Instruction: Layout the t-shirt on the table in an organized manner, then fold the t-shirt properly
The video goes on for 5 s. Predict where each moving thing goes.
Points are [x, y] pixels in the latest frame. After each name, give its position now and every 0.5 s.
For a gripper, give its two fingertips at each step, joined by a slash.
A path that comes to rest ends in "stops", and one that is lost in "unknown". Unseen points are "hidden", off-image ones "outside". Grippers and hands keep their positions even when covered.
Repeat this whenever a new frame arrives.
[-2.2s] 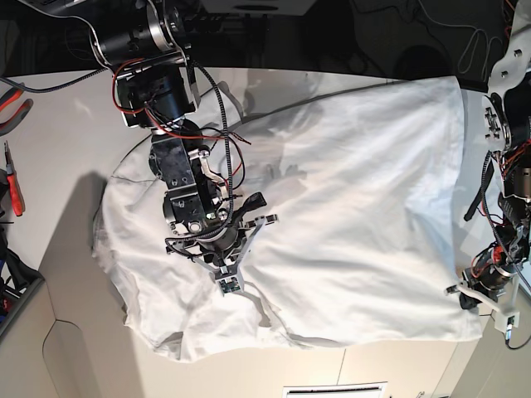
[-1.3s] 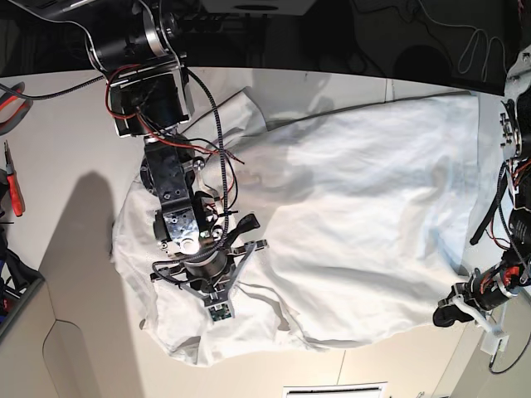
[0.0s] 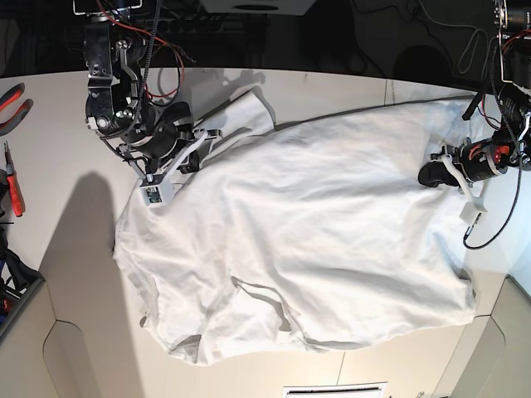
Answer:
white t-shirt: [303, 227] [309, 232] [315, 232] [315, 232] [316, 232] [316, 230] [311, 220] [309, 215] [308, 209] [308, 200] [307, 191]
robot's left gripper: [422, 166]/[421, 166] [456, 177]/[456, 177] [456, 186]/[455, 186] [457, 234]/[440, 227] [460, 235]/[444, 229] outside/[523, 202] [505, 125]/[494, 133] [522, 116]/[509, 123] [504, 115]/[492, 124] [504, 124]/[503, 125] [523, 121]/[522, 122]
robot's right gripper: [195, 168]/[195, 168] [164, 156]/[164, 156] [153, 191]/[153, 191] [135, 166]/[117, 162] [189, 160]/[178, 155] [180, 158]/[179, 158] [165, 148]/[164, 148] [166, 137]/[165, 137] [165, 137]/[165, 137] [164, 137]/[163, 137] [157, 100]/[156, 100]

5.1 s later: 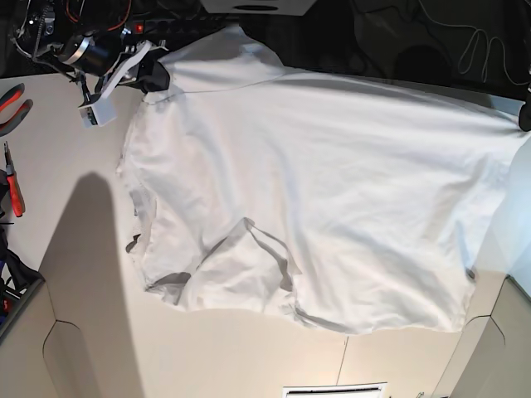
white t-shirt: [307, 189] [310, 206] [313, 222] [315, 226] [315, 227] [315, 227] [315, 227] [312, 229] [302, 235] stops
robot's left gripper: [523, 121]/[523, 122] [517, 156]/[516, 157] [495, 214]/[494, 215] [502, 211]/[500, 212] [509, 215]/[499, 219] [505, 233]/[495, 236] [504, 237]/[494, 241] [503, 236]/[494, 240] [488, 232]/[478, 235] [493, 238]/[484, 242] [511, 200]/[504, 206]
robot's right gripper: [158, 86]/[157, 87] [145, 155]/[144, 155] [180, 207]/[179, 207] [164, 229]/[163, 229] [168, 238]/[150, 238] [176, 294]/[167, 297] [224, 246]/[211, 271] [213, 281]/[213, 281] outside [185, 354]/[185, 354] [206, 195]/[205, 196]

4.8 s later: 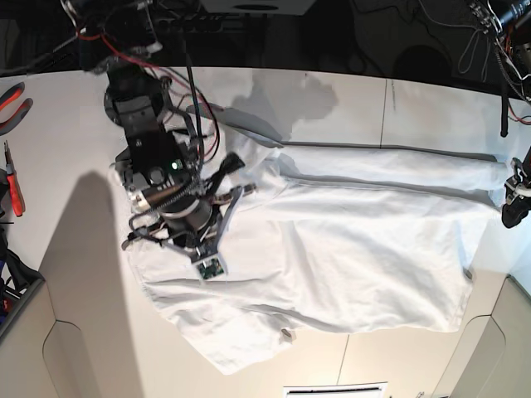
white t-shirt: [301, 235] [301, 235] [301, 236] [302, 240] [302, 240] [302, 240] [302, 240] [300, 228] [297, 201] [297, 195] [298, 188]
robot's left gripper: [509, 216]/[501, 221] [509, 195]/[502, 200] [509, 196]/[502, 201] [509, 196]/[502, 202] [509, 196]/[502, 202] [504, 185]/[500, 188] [459, 183]/[459, 183] [470, 169]/[469, 169] [488, 132]/[488, 132] [490, 113]/[489, 113] [473, 136]/[472, 136]
robot's right gripper: [206, 246]/[206, 246] [160, 147]/[134, 148] [219, 130]/[200, 127] [255, 190]/[254, 190] [301, 321]/[273, 331] [221, 266]/[220, 266] [164, 198]/[163, 198] [142, 173]/[142, 173] [135, 110]/[135, 110] [124, 127]/[124, 127] [124, 128]/[123, 128]

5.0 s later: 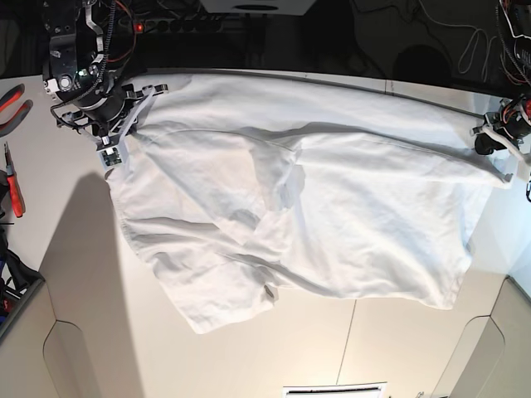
robot's left gripper: [473, 136]/[472, 136] [477, 115]/[476, 115] [521, 183]/[510, 183] [519, 179]/[508, 179] outside/[526, 227] [509, 289]/[497, 298] [489, 239]/[478, 250] [483, 247]/[473, 259] [470, 247]/[460, 259] [472, 268]/[471, 269] [480, 256]/[470, 260]
robot's right gripper: [124, 128]/[123, 128] [124, 129]/[123, 129] [116, 236]/[97, 240] [131, 259]/[108, 253] [161, 242]/[159, 242] [161, 244]/[159, 243] [161, 244]/[159, 243] [161, 244]/[160, 244] [162, 245]/[160, 245] [167, 245]/[165, 245] [166, 252]/[164, 251]

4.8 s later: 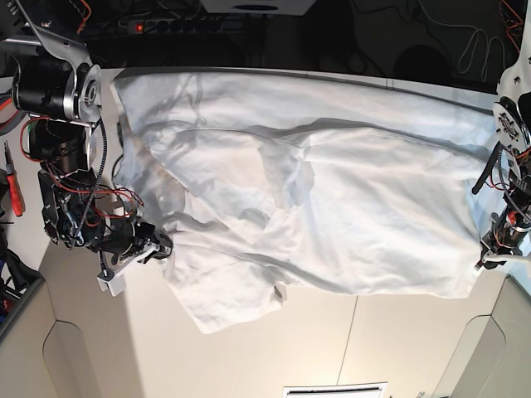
white t-shirt: [306, 186] [306, 186] [305, 186] [303, 189] [303, 190] [309, 175] [313, 162] [312, 159] stops
robot's left gripper: [483, 264]/[482, 265] [478, 241]/[467, 245] [450, 243]/[441, 250] [463, 253]/[462, 254] [472, 245]/[471, 245] [511, 212]/[510, 213] [523, 187]/[522, 187] [498, 157]/[498, 157] [517, 165]/[511, 172] [518, 173]/[511, 179] [518, 173]/[512, 179]
robot's right gripper: [166, 252]/[164, 251] [166, 249]/[164, 249] [166, 249]/[165, 248] [163, 266]/[161, 266] [166, 260]/[164, 260] [144, 237]/[142, 237] [126, 196]/[124, 197] [130, 174]/[128, 174] [117, 258]/[94, 261] [165, 230]/[151, 224] [187, 270]/[187, 270]

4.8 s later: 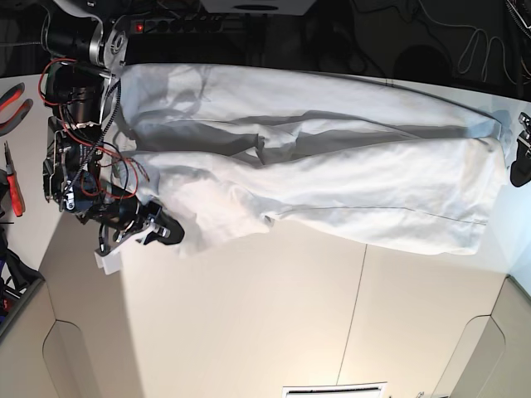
white t-shirt: [309, 156] [313, 155] [317, 153] [317, 153] [317, 153] [317, 154] [318, 155] [320, 151] [323, 147] [326, 145] [329, 143]
robot's left gripper: [518, 173]/[512, 179] [518, 172]/[511, 179] [518, 173]/[512, 179] outside/[526, 222] [472, 231]/[452, 232] [483, 219]/[463, 221] [470, 239]/[468, 239] [522, 219]/[521, 219] [528, 162]/[528, 162] outside outside
robot's right gripper: [175, 238]/[174, 237] [245, 220]/[245, 220] [328, 126]/[319, 132] [322, 125]/[311, 132] [303, 113]/[295, 118] [306, 113]/[298, 117] [307, 115]/[299, 120] [304, 115]/[296, 119] [304, 115]/[296, 119] [300, 115]/[293, 119] [338, 162]/[333, 166]

